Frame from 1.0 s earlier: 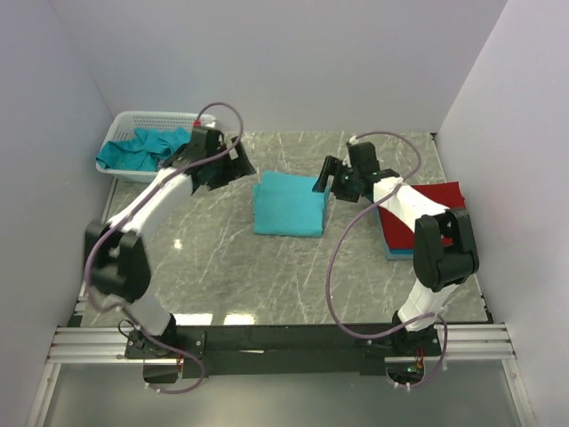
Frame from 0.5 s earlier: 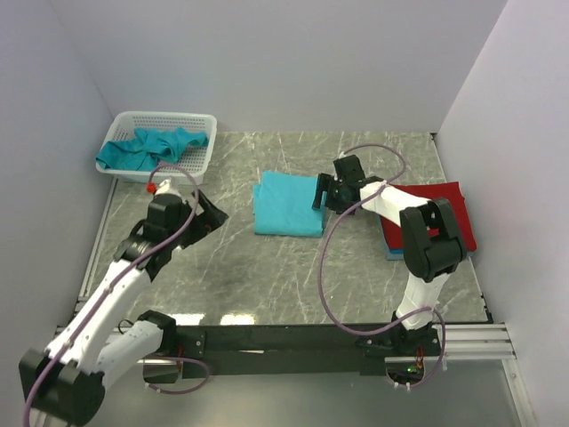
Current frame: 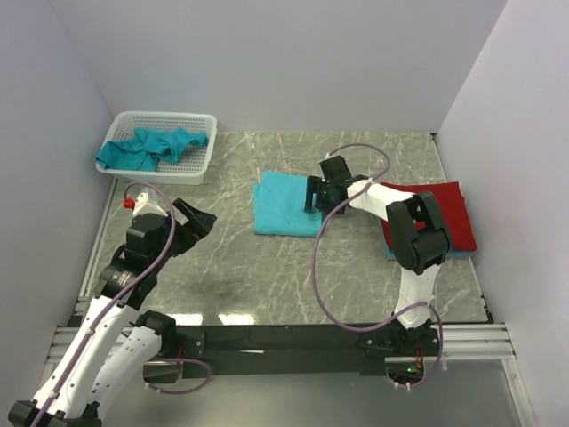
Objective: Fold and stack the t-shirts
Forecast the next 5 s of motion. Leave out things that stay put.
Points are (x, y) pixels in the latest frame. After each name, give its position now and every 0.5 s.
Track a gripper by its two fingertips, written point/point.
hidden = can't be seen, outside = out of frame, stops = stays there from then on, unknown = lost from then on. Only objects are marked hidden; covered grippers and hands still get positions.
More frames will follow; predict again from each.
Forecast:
folded turquoise t-shirt: (290, 205) (290, 205) (302, 210) (338, 218) (367, 217) (389, 214) (400, 199) (406, 200) (411, 202) (412, 205) (414, 208)
robot's left gripper: (192, 232)/(214, 216) (193, 234)/(215, 217) (193, 235)/(215, 218) (197, 232)/(219, 215) (201, 232)/(222, 216) (202, 231)/(224, 216) (204, 231)/(225, 216) (206, 231)/(227, 216) stops
robot's right gripper: (305, 210)/(326, 212) (304, 211)/(312, 211) (320, 216)/(323, 215) (357, 219)/(359, 218) (377, 210)/(380, 208) (392, 208)/(395, 207) (405, 194)/(408, 193) (412, 192)/(416, 191) (425, 191)/(428, 191) (437, 196)/(440, 196) (440, 204)/(443, 204)

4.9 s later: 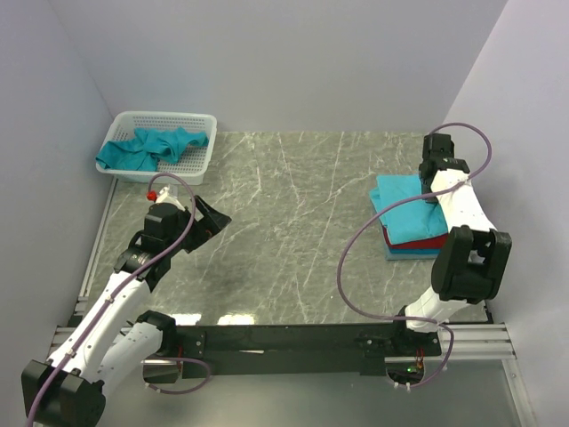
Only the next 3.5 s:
robot's left gripper: (208, 233)/(229, 218) (208, 234)/(229, 218) (208, 234)/(229, 219) (209, 235)/(230, 219) (209, 235)/(230, 219) (208, 236)/(229, 220) (195, 230)/(217, 213) (172, 233)/(194, 211)
robot's right gripper: (440, 203)/(443, 202) (441, 205)/(444, 205) (443, 205)/(446, 205) (444, 206)/(447, 206) (438, 205)/(467, 206) (432, 179)/(464, 189) (370, 191)/(399, 195) (359, 195)/(385, 198)

